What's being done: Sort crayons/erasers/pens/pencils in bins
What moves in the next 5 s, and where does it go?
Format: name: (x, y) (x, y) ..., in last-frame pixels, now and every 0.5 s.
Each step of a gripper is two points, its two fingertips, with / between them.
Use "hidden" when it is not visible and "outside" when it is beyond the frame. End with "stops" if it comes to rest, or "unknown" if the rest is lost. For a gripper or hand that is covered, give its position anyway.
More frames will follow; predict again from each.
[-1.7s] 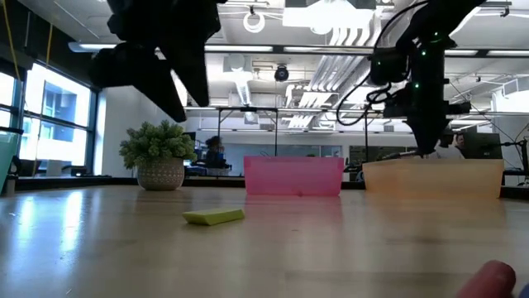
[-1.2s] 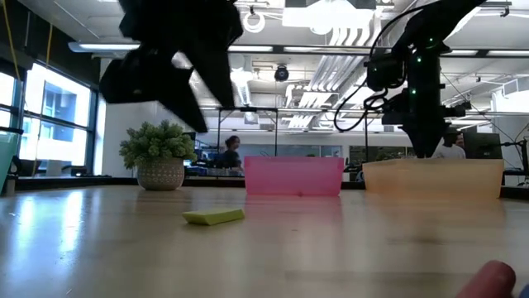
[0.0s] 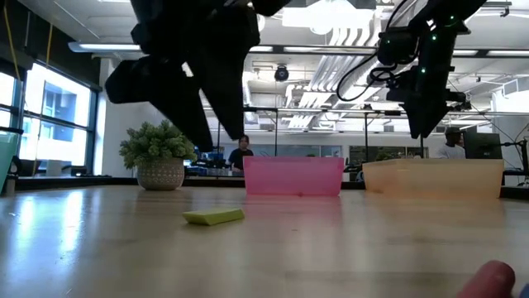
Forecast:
yellow-green eraser: (213, 217) (213, 217) (209, 216) (204, 215) (206, 214) (167, 175) (118, 125) (69, 75) hidden hidden hidden
robot's left gripper: (216, 162)/(241, 154) (212, 202)/(237, 200) (200, 238)/(224, 242) (196, 241)/(203, 245) (209, 229)/(214, 232) (211, 224)/(216, 227) (211, 179)/(216, 178) (87, 92)/(87, 91) outside outside outside
robot's right gripper: (415, 138)/(423, 138) (415, 139)/(423, 138) (415, 139)/(423, 138) (408, 117)/(416, 120) (405, 100)/(409, 104) (403, 90)/(406, 95) (404, 90)/(406, 95) (403, 90)/(405, 95) (399, 86)/(402, 92) (375, 49)/(376, 62) (375, 35)/(375, 52)

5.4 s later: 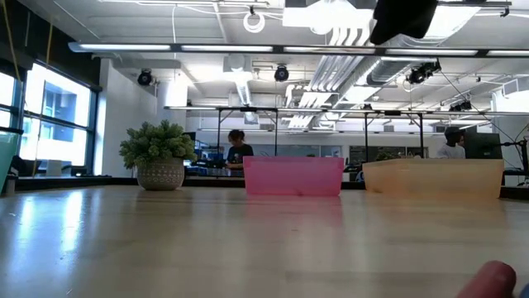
blue pen: (526, 293) (526, 293) (526, 293) (526, 293) (526, 293) (520, 290) (486, 272) (434, 201) (335, 77) (291, 44) (325, 53)
red crayon: (488, 284) (488, 284) (488, 284) (488, 284) (488, 284) (476, 283) (355, 278) (266, 262) (234, 244) (216, 236) (213, 235)
robot's left gripper: outside outside outside outside outside outside outside outside outside (47, 60)/(43, 45) (88, 63)/(87, 51)
robot's right gripper: (377, 24)/(374, 44) (447, 25)/(427, 52) outside outside outside outside outside outside (408, 92)/(404, 96) (296, 57)/(299, 59) (339, 48)/(342, 48)

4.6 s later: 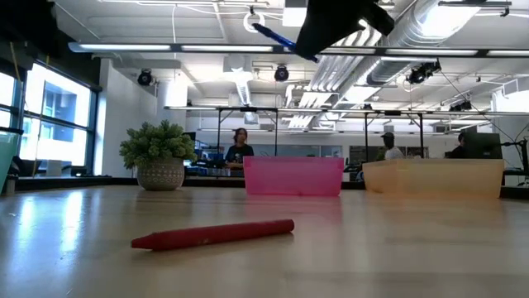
blue pen: (286, 42) (335, 56) (384, 69) (403, 92) (403, 121) (405, 144) (408, 151) hidden hidden hidden hidden
robot's left gripper: (58, 61)/(54, 47) (98, 59)/(99, 46) (164, 12)/outside (182, 11)/outside (187, 5)/outside (186, 4)/outside (184, 7)/outside (174, 26)/(179, 7) (168, 43)/(173, 29) (153, 102)/(158, 94) (154, 104)/(154, 93)
robot's right gripper: (299, 55)/(302, 56) (352, 48)/(354, 48) (408, 63)/(410, 62) (416, 92)/(417, 92) (419, 122)/(421, 122) (421, 135)/(423, 134) (422, 146)/(424, 146) (419, 149)/(425, 149) (397, 108)/(404, 110) (393, 71)/(402, 74) (395, 50)/(405, 55)

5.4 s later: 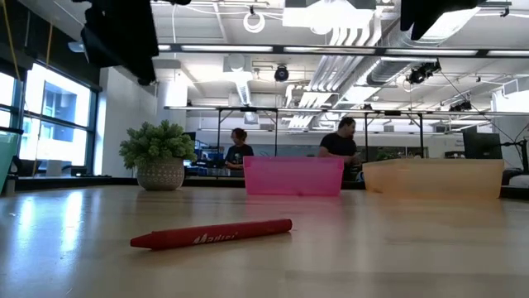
red crayon: (212, 234) (212, 234) (212, 234) (212, 234) (213, 233) (213, 229) (213, 226) (240, 215) (268, 205) (385, 106) hidden
robot's left gripper: (155, 94)/(158, 76) (177, 84)/(186, 66) (206, 114)/(222, 100) (205, 160)/(224, 151) (200, 220)/(218, 222) (183, 259)/(195, 273) (182, 267)/(182, 273) (169, 288)/(169, 290) (197, 255)/(197, 256) (333, 177)/(334, 176) outside
robot's right gripper: (405, 33)/(414, 41) (412, 28)/(420, 37) (410, 30)/(418, 38) (407, 30)/(415, 38) (406, 30)/(413, 38) (405, 30)/(413, 38) (416, 13)/(422, 23) outside outside outside outside

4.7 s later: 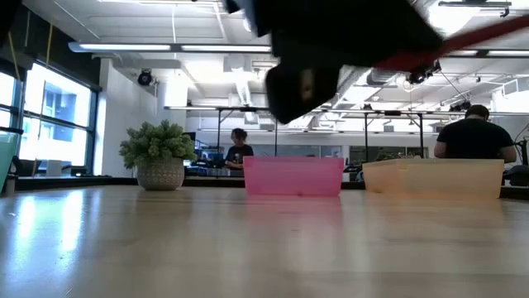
robot's left gripper: (413, 113)/(415, 110) outside outside outside outside outside outside outside outside outside outside

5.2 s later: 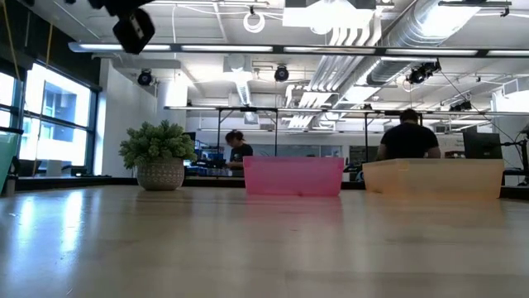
robot's left gripper: outside (141, 36)/(141, 36) (132, 66)/(132, 66) (138, 69)/(138, 69) (144, 61)/(144, 61) (147, 77)/(147, 77) (147, 67)/(147, 67) stops
robot's right gripper: outside outside outside outside outside outside outside outside/(443, 16) outside outside outside/(452, 9)

